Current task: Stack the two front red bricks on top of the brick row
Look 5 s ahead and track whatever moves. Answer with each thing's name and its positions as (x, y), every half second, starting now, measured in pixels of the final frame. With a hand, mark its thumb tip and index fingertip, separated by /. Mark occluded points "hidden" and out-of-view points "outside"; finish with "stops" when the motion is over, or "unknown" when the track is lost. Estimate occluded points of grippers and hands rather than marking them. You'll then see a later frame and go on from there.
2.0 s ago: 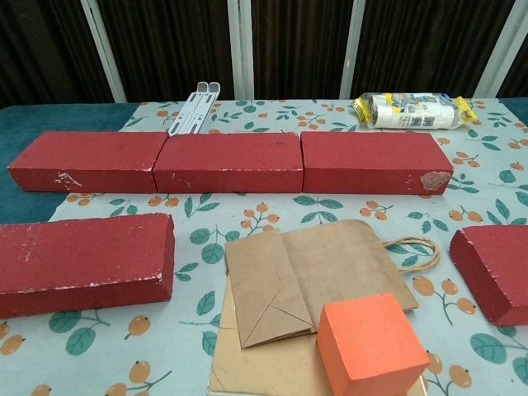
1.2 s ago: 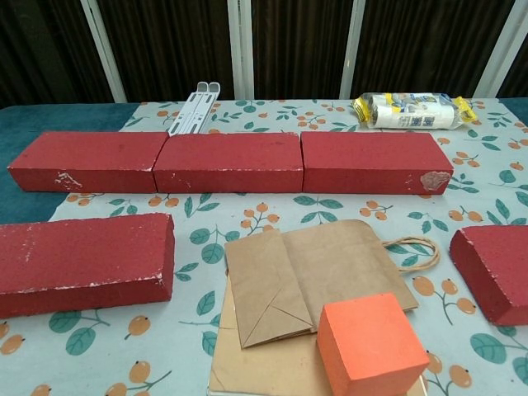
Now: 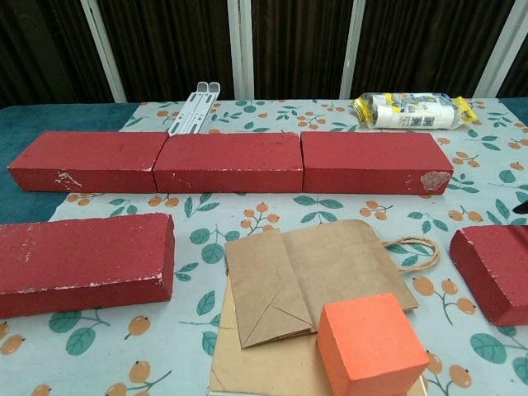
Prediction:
red brick: (526, 273) (526, 273) (526, 273) (526, 276) (526, 259) (526, 140) (437, 80) (370, 96) (347, 105) (339, 120) (323, 131)
right robot hand: (526, 295)/(513, 210) (526, 299)/(509, 213) (526, 304)/(500, 219) (526, 307)/(492, 219) (526, 290)/(501, 215) outside (427, 89)/(388, 51) (345, 102)/(327, 70) (324, 114)/(307, 81) (317, 130)/(300, 97) (302, 140)/(285, 107)

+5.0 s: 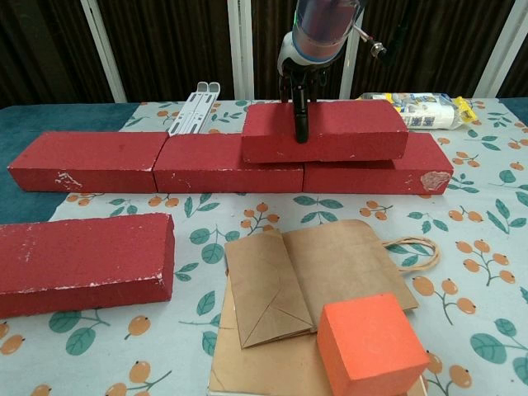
red brick: (323, 131) (313, 134) (316, 135) stops
right robot hand: (302, 140)/(285, 107) (290, 144)/(276, 110) (294, 144)/(279, 110) (298, 147)/(284, 111) (296, 148)/(282, 108) (297, 146)/(283, 106) (299, 135)/(281, 94) outside outside outside outside

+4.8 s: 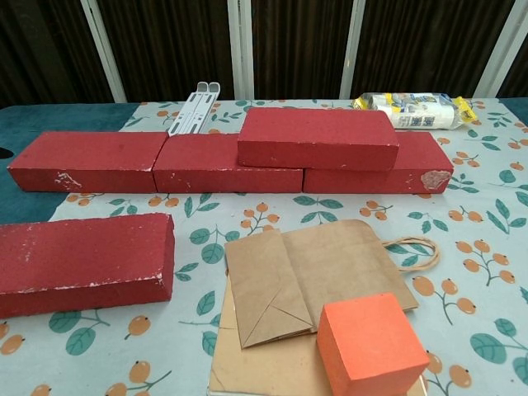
red brick with chipped edges: (63, 266) (63, 266) (63, 266) (61, 264) (64, 230) (91, 145) (121, 81) (139, 106) (143, 123) (150, 126) (157, 128)
left robot hand: (0, 247)/(12, 154) (22, 285)/(74, 183) (41, 297)/(92, 201) (46, 299)/(96, 205) (53, 261)/(95, 182) (79, 166)/(121, 107) (108, 95)/(149, 50) (125, 119)/(162, 75) (130, 136)/(166, 94) (137, 140)/(173, 97) (144, 143)/(179, 98)

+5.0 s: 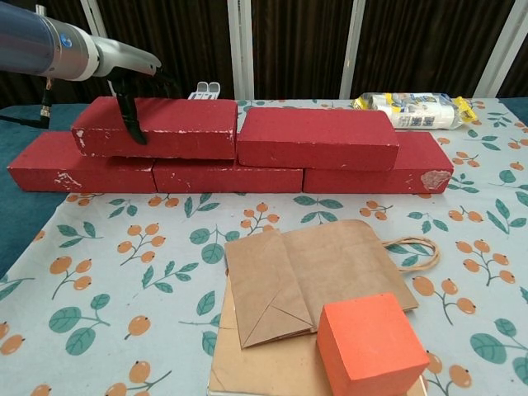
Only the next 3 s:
red brick with chipped edges: (157, 128) (163, 131) (163, 133) (163, 134) stops
left robot hand: (144, 143)/(179, 98) (151, 145)/(185, 101) (151, 147)/(184, 104) (152, 149)/(184, 105) (152, 150)/(185, 107) (152, 150)/(187, 103) (154, 118)/(185, 53)

